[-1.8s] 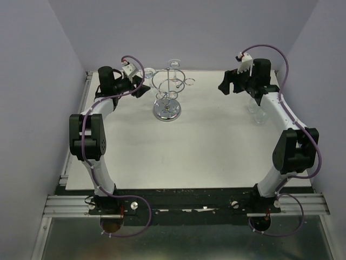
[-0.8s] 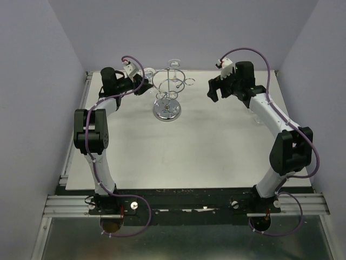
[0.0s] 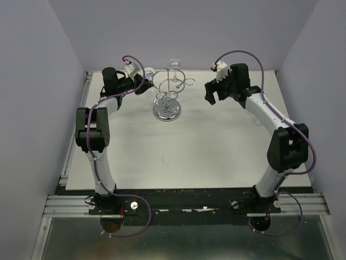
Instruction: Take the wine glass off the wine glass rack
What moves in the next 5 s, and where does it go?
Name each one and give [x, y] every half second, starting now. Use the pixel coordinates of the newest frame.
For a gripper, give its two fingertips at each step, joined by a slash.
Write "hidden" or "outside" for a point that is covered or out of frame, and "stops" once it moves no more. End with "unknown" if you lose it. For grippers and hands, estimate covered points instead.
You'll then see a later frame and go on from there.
clear wine glass: [153, 90] [153, 90] [155, 89] [155, 88] [153, 87] [150, 85] [146, 84] [139, 87] [133, 101] [137, 123] [144, 142]
robot's left gripper: [151, 81]/[153, 84] [151, 82]/[152, 84] [154, 84]/[154, 84] [155, 83]/[155, 83] [152, 80]/[152, 80] [151, 77]/[151, 77] [144, 77]/[144, 77] [141, 79]/[141, 79] [132, 94]/[132, 94] [138, 118]/[138, 118] [144, 132]/[144, 132]
robot's right gripper: [205, 98]/[218, 89] [205, 97]/[218, 88] [205, 98]/[218, 89] [205, 97]/[218, 88] [204, 96]/[218, 87] [204, 96]/[217, 87] [204, 97]/[217, 88] [204, 97]/[217, 87] [211, 98]/[225, 91] [217, 108]/[230, 96] [196, 141]/[198, 121]

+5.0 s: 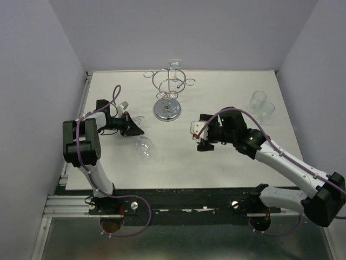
clear wine glass: [143, 142] [149, 142] [148, 141] [148, 140] [148, 140] [148, 140] [148, 139] [153, 138] [164, 135] [180, 132] [204, 114]
robot's left gripper: [144, 132]/[144, 132] [147, 134]/[147, 134] [147, 132]/[147, 132] [147, 132]/[147, 132] [147, 132]/[147, 132] [147, 132]/[147, 132] [146, 133]/[146, 133] [146, 137]/[146, 129] [136, 134]/[136, 126] [132, 134]/[132, 126] [131, 134]/[131, 128]
robot's right gripper: [197, 141]/[199, 121] [178, 150]/[174, 131] [168, 158]/[162, 142] [156, 155]/[151, 139] [153, 152]/[147, 137] [154, 151]/[148, 137] [154, 150]/[149, 137] [155, 148]/[151, 135] [168, 147]/[165, 132] [187, 140]/[190, 124] [206, 119]/[213, 106]

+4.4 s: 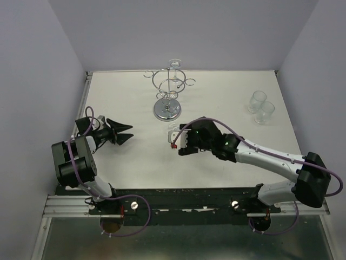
clear wine glass: [177, 134] [201, 117] [225, 99] [243, 89] [248, 88] [248, 86] stops
robot's left gripper: [132, 133]/[132, 126] [131, 134]/[131, 127] [129, 136]/[129, 130] [127, 140]/[128, 133] [127, 141]/[128, 135] [127, 141]/[128, 135] [127, 142]/[129, 136] [124, 136]/[126, 131] [121, 93]/[127, 93] [142, 102]/[148, 108] [152, 105]/[159, 111]
robot's right gripper: [184, 143]/[185, 127] [204, 122]/[211, 109] [221, 99]/[231, 90] [240, 83]/[253, 78] [244, 82]/[256, 78] [245, 80]/[257, 77] [246, 80]/[263, 78] [257, 64]/[276, 61] [228, 73]/[239, 67] [202, 68]/[202, 68] [192, 74]/[192, 74]

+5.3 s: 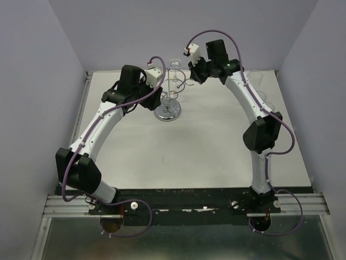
clear wine glass: [175, 81] [176, 82] [179, 86] [180, 87] [183, 92] [184, 94] stops
robot's left gripper: [154, 99]/[161, 104] [145, 98]/[153, 102] [138, 91]/[146, 95] [144, 98]/[152, 103] [142, 86]/[150, 92] [137, 84]/[145, 90] [134, 72]/[143, 77] [112, 79]/[125, 83] [116, 107]/[126, 109] [115, 113]/[124, 115] [115, 113]/[125, 114]
robot's right gripper: [190, 79]/[190, 79] [189, 81]/[189, 81] [188, 86]/[188, 86] [189, 89]/[189, 89] [182, 95]/[182, 95] [181, 100]/[181, 100] [198, 104]/[198, 104] [211, 91]/[218, 82] [207, 86]/[212, 74] [196, 88]/[199, 79] [190, 87]/[192, 78]

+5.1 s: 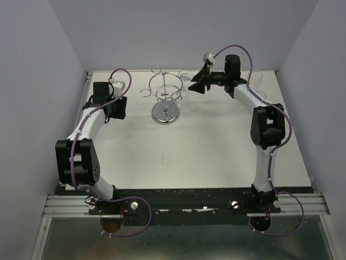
clear wine glass: [184, 94] [184, 94] [184, 94] [184, 94] [184, 93] [184, 92] [185, 90] [185, 89] [188, 86] [190, 80] [198, 86]
robot's left gripper: [115, 113]/[125, 115] [115, 111]/[124, 113] [115, 111]/[125, 113] [115, 112]/[125, 114] [116, 112]/[126, 114] [117, 112]/[126, 114] [118, 110]/[127, 112] [118, 110]/[128, 111] [119, 111]/[128, 112] [119, 107]/[129, 109] [120, 105]/[129, 106]
robot's right gripper: [188, 89]/[190, 81] [184, 91]/[186, 85] [180, 92]/[182, 86] [180, 90]/[183, 85] [182, 88]/[183, 86] [182, 86]/[183, 84] [183, 85]/[184, 83] [184, 83]/[185, 82] [186, 80]/[187, 79] [189, 73]/[190, 72] [197, 78]/[198, 77]

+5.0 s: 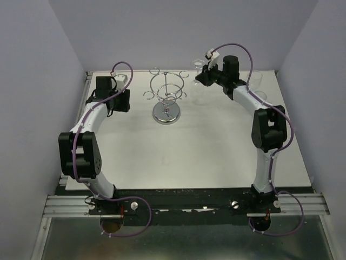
clear wine glass: [197, 84] [201, 107] [204, 130] [203, 150] [198, 160] [197, 164] [196, 164] [196, 165] [194, 169] [190, 168] [186, 162]
robot's left gripper: [120, 105]/[129, 107] [126, 103]/[135, 109] [146, 123]/[152, 132] [163, 139]/[167, 148] [176, 136]/[179, 145] [188, 138]/[190, 146] [188, 143]/[188, 143] [186, 145]/[186, 145] [181, 153]/[181, 153] [173, 154]/[173, 154] [166, 152]/[166, 152]
robot's right gripper: [196, 77]/[197, 76] [207, 87]/[209, 86] [204, 117]/[205, 116] [199, 144]/[200, 144] [195, 152]/[196, 153] [193, 154]/[194, 154] [193, 155]/[193, 156] [191, 156]/[192, 156] [189, 137]/[196, 140] [206, 143]/[211, 130] [206, 175]/[202, 155]

